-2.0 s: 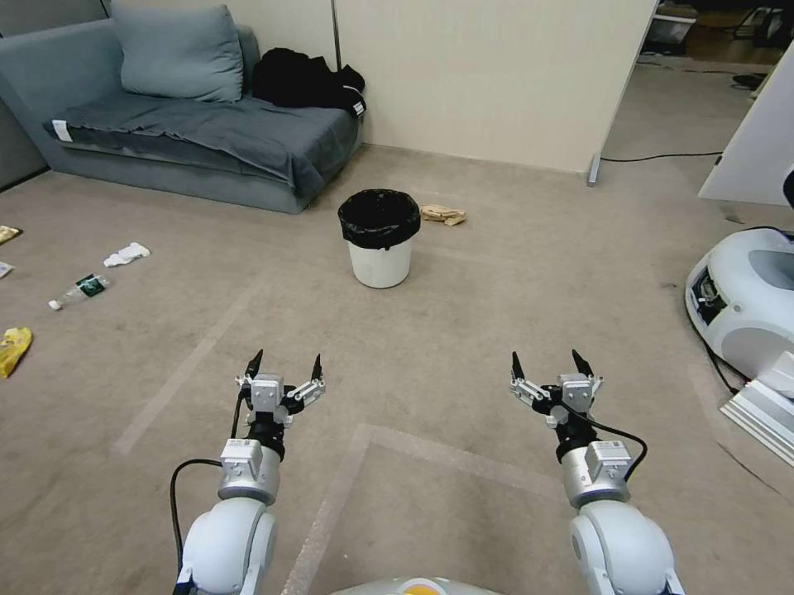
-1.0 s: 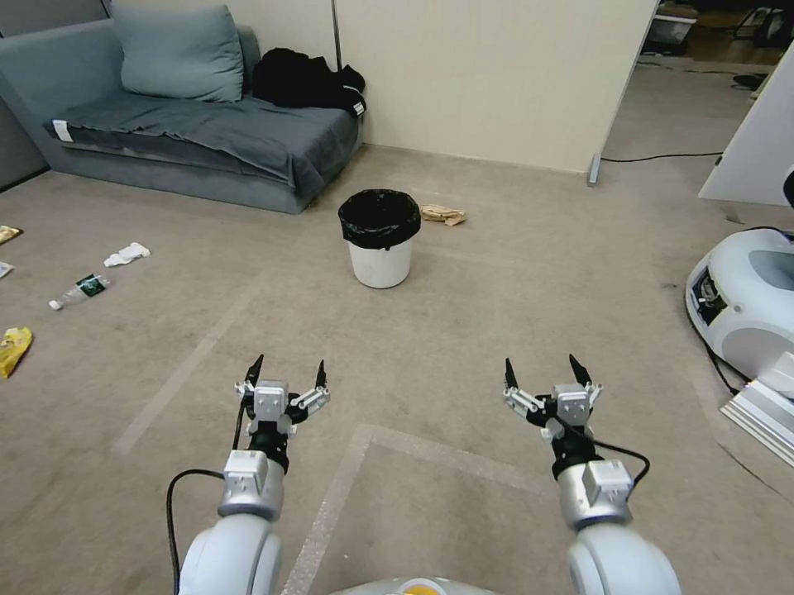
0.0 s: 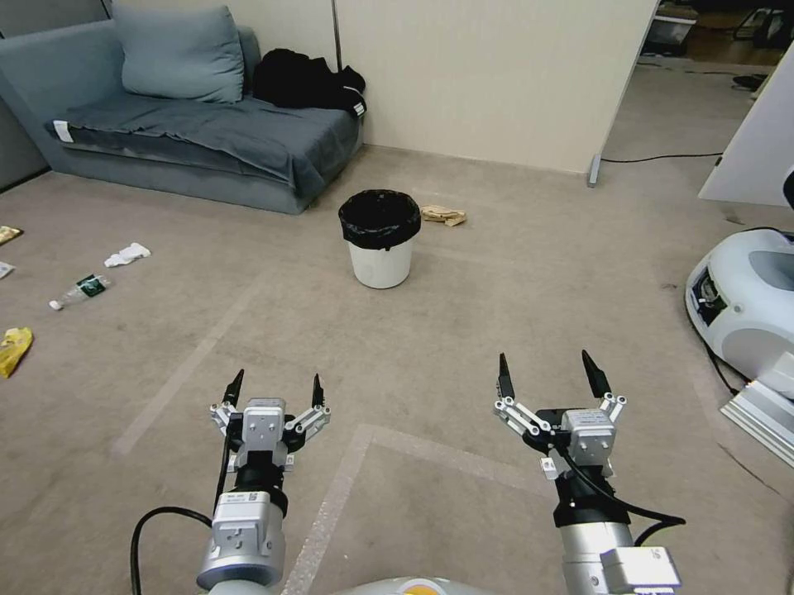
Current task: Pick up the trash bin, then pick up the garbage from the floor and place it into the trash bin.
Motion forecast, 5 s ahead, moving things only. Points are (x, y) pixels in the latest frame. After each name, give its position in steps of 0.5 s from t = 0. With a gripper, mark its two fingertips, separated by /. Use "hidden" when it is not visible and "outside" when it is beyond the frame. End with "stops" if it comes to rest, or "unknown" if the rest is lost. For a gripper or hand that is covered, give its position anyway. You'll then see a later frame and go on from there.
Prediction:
white trash bin with black liner: (378, 238) (379, 240) (376, 265) (371, 309) (366, 369) (364, 404) (363, 412) stops
crumpled brown paper bag: (443, 214) (444, 218) (446, 235) (449, 265) (454, 304) (458, 327) stops
crumpled white tissue: (127, 254) (127, 256) (105, 279) (67, 322) (24, 373) (7, 398) stops
robot's left gripper: (242, 373)/(315, 375) (241, 372)/(315, 374) (244, 370)/(318, 374) (248, 370)/(321, 374) (249, 371)/(322, 375) (249, 372)/(322, 376) (250, 372)/(322, 376) (272, 371)/(336, 366) (249, 375)/(308, 363) (258, 396)/(311, 386) (280, 417)/(329, 408)
robot's right gripper: (582, 355)/(503, 358) (581, 353)/(501, 358) (580, 351)/(500, 358) (579, 351)/(499, 358) (578, 352)/(498, 359) (575, 353)/(495, 360) (573, 353)/(494, 361) (569, 352)/(490, 361) (561, 360)/(484, 369) (555, 361)/(479, 370) (550, 361)/(475, 372)

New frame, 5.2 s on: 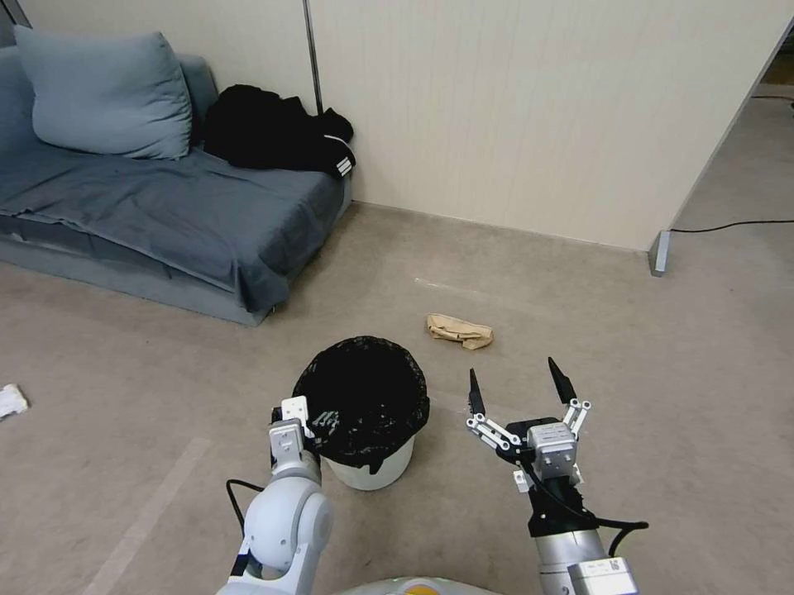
white trash bin with black liner: (361, 412) (369, 414) (377, 417) (369, 404) (355, 404) (351, 407) (350, 409) (348, 406) stops
crumpled brown paper bag: (459, 331) (460, 331) (461, 331) (460, 331) (459, 331) (459, 333) (459, 335) (466, 365) (471, 393) stops
robot's left gripper: (288, 418)/(328, 410) (309, 420)/(319, 418) (319, 419)/(323, 418) (305, 396)/(306, 395) (280, 380)/(281, 380) (274, 389)/(275, 389) (275, 387)/(276, 387) (274, 385)/(275, 385) (272, 383)/(273, 383) stops
robot's right gripper: (548, 362)/(473, 373) (549, 362)/(473, 373) (555, 355)/(477, 366) (556, 354)/(478, 366) (570, 350)/(490, 357) (562, 351)/(482, 362) (561, 353)/(482, 364) (561, 354)/(482, 365) (559, 353)/(480, 366) (557, 352)/(478, 365) (562, 305)/(489, 322)

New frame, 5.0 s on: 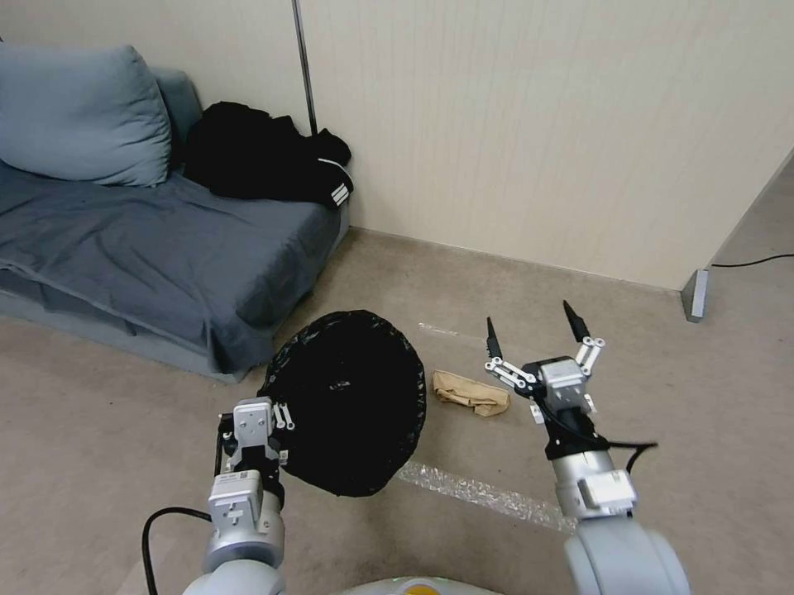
white trash bin with black liner: (344, 403) (335, 409) (331, 412) (336, 413) (336, 413) (337, 414) (340, 415) (341, 416) (347, 419) (357, 421) (369, 423)
crumpled brown paper bag: (471, 393) (471, 393) (471, 393) (471, 393) (471, 393) (471, 393) (470, 391) (476, 384) (478, 364) (434, 284) (368, 356)
robot's left gripper: (269, 379)/(270, 379) (262, 386)/(263, 386) (259, 388)/(261, 388) (263, 387)/(264, 387) (263, 387)/(264, 387) (265, 387)/(267, 387) (267, 388)/(268, 388) (267, 387)/(268, 387) (275, 392)/(276, 392) (286, 393)/(287, 393) (300, 396)/(301, 396)
robot's right gripper: (562, 305)/(489, 322) (513, 323)/(468, 354) (492, 372)/(469, 413) (493, 375)/(471, 413) (493, 380)/(470, 415) (495, 382)/(472, 415) (491, 392)/(478, 408) (486, 405)/(486, 405) (483, 377)/(483, 378) (450, 301)/(450, 301) (370, 394)/(370, 394)

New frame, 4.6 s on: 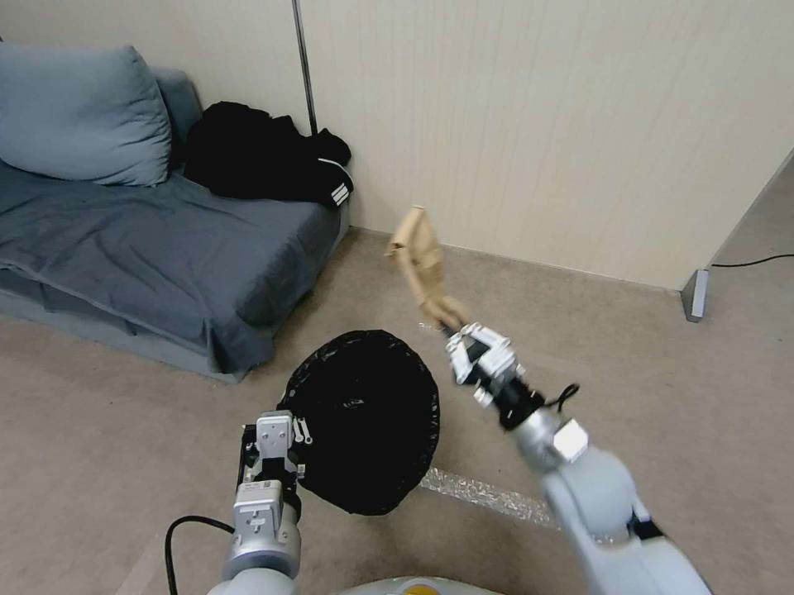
crumpled brown paper bag: (424, 268) (354, 378) (361, 392) (357, 404) (365, 409) (372, 414) (370, 415) (369, 419) (367, 425) stops
crumpled white tissue: hidden hidden hidden hidden hidden hidden hidden hidden hidden (51, 397) (129, 360)
robot's right gripper: (441, 303)/(441, 303) (368, 408)/(368, 408) (375, 424)/(375, 425) (386, 405)/(361, 438) (395, 399)/(350, 460) (426, 390)/(377, 443) (487, 329)/(415, 371) (553, 341)/(474, 363) (560, 347)/(483, 366) (556, 345)/(480, 360) (550, 346)/(476, 359)

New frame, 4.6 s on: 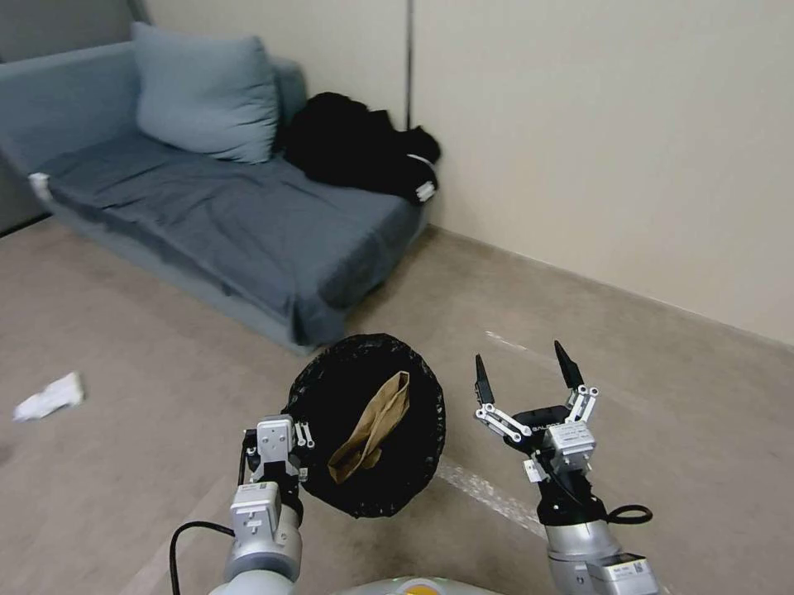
crumpled white tissue: (51, 397) (149, 351) (247, 306) (334, 283) (413, 275) (475, 279) (475, 279) (475, 280) (479, 306) (495, 374) (512, 450)
robot's right gripper: (555, 346)/(479, 359) (550, 345)/(476, 359) (548, 345)/(474, 360) (544, 345)/(470, 361) (538, 344)/(466, 362) (534, 344)/(462, 364) (541, 341)/(467, 359) (541, 343)/(467, 361) (543, 341)/(469, 359) (548, 336)/(474, 353) (544, 332)/(469, 351)

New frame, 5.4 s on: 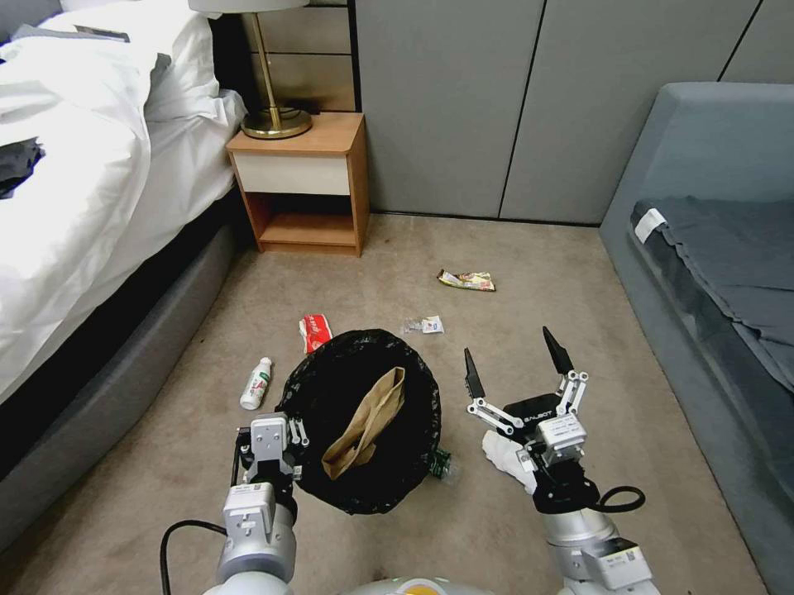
crumpled white tissue: (514, 460) (514, 460) (514, 460) (514, 460) (514, 460) (514, 459) (513, 456) (511, 453) (512, 450) (509, 351) (423, 342)
robot's right gripper: (543, 332)/(468, 353) (544, 331)/(468, 352) (552, 349)/(489, 363) (527, 415)/(480, 433) (537, 444)/(495, 458) (545, 451)/(504, 461) (543, 464)/(507, 472) (529, 463)/(516, 466) (526, 463)/(525, 463) (539, 368)/(539, 368) (434, 332)/(434, 332)

